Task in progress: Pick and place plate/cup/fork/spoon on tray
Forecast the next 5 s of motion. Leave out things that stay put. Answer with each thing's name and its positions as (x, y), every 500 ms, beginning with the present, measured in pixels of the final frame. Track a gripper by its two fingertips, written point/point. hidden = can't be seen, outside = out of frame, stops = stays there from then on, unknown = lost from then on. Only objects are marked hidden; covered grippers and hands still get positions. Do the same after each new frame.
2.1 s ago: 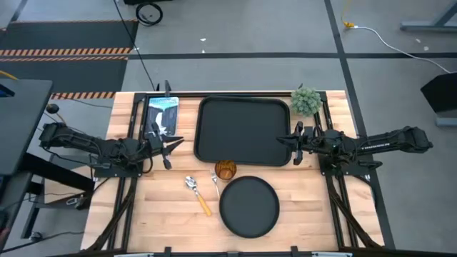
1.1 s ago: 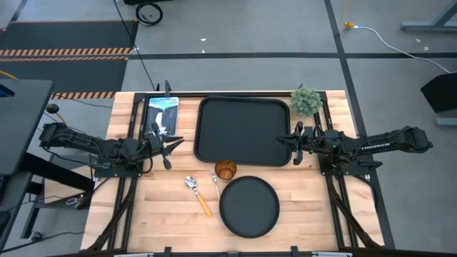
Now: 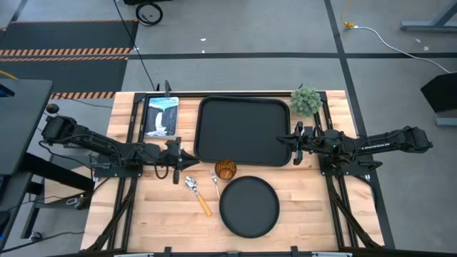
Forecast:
amber cup: (226, 170) (226, 170) (226, 170) (226, 170) (226, 170) (229, 162) (246, 133) (259, 113) (264, 111) stops
left gripper: (200, 162)/(200, 160) (215, 170)/(216, 159) (224, 168)/(227, 157) (222, 169)/(225, 161) (222, 168)/(224, 163) (226, 161)/(228, 156) (241, 131)/(243, 126) (255, 112)/(257, 107) (259, 111)/(261, 106) (257, 112)/(260, 107) (255, 115)/(257, 106)

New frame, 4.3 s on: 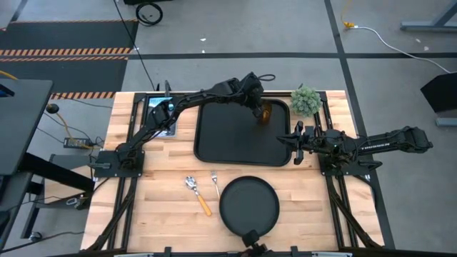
amber cup: (264, 112) (264, 112) (266, 111) (272, 109) stops
left gripper: (258, 111)/(261, 107) (256, 114)/(258, 106) (256, 116)/(257, 106) (267, 120)/(266, 109) (267, 120)/(267, 108) (262, 127)/(263, 116) (246, 163)/(251, 154) (233, 189)/(240, 182) (224, 195)/(233, 188) (225, 198)/(233, 191) (228, 196)/(233, 192)

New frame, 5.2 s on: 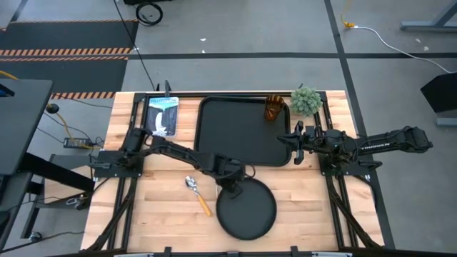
round black plate: (246, 208) (249, 182) (251, 156) (254, 136) (257, 136) stops
left gripper: (230, 194)/(233, 191) (232, 169)/(235, 166) (235, 144)/(238, 141) (238, 124)/(241, 122) (239, 128)/(243, 124) (235, 131)/(242, 126) (225, 151)/(234, 147) (216, 172)/(227, 169) (211, 184)/(222, 183) stops

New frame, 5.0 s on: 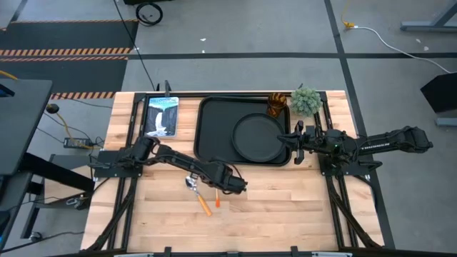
fork with orange handle: (216, 188) (216, 188) (216, 188) (216, 188) (216, 188) (216, 188) (216, 188) (216, 187) (221, 176) (224, 144) (224, 135)
left gripper: (211, 186)/(221, 183) (211, 182)/(222, 179) (209, 180)/(220, 178) (206, 179)/(218, 179) (208, 183)/(220, 183) (210, 187)/(220, 187) (212, 187)/(218, 187) (215, 186)/(217, 186) (219, 174)/(222, 174) (222, 142)/(225, 142) (221, 134)/(226, 134)

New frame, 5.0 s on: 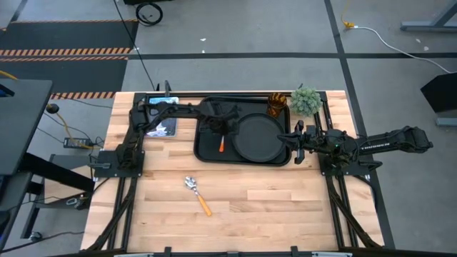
left gripper: (221, 134)/(226, 134) (213, 158)/(220, 158) (202, 181)/(212, 181) (193, 194)/(204, 192) (192, 200)/(204, 197) (191, 202)/(202, 199) (189, 204)/(201, 201) (190, 198)/(201, 196) (186, 197)/(196, 196) (183, 196)/(194, 197) (181, 196)/(192, 197)

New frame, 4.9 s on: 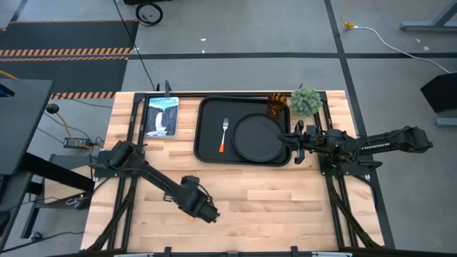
spoon with yellow handle: (192, 197) (192, 197) (192, 197) (192, 197) (192, 197) (191, 197) (193, 195) (199, 188) (205, 154) (210, 133) (211, 132)
left gripper: (181, 196)/(192, 197) (179, 196)/(190, 197) (177, 197)/(188, 198) (185, 195)/(196, 196) (186, 195)/(197, 196) (188, 195)/(194, 196) (192, 193)/(195, 193) (198, 186)/(201, 186) (204, 151)/(207, 152) (208, 131)/(211, 131) (209, 131)/(214, 131)

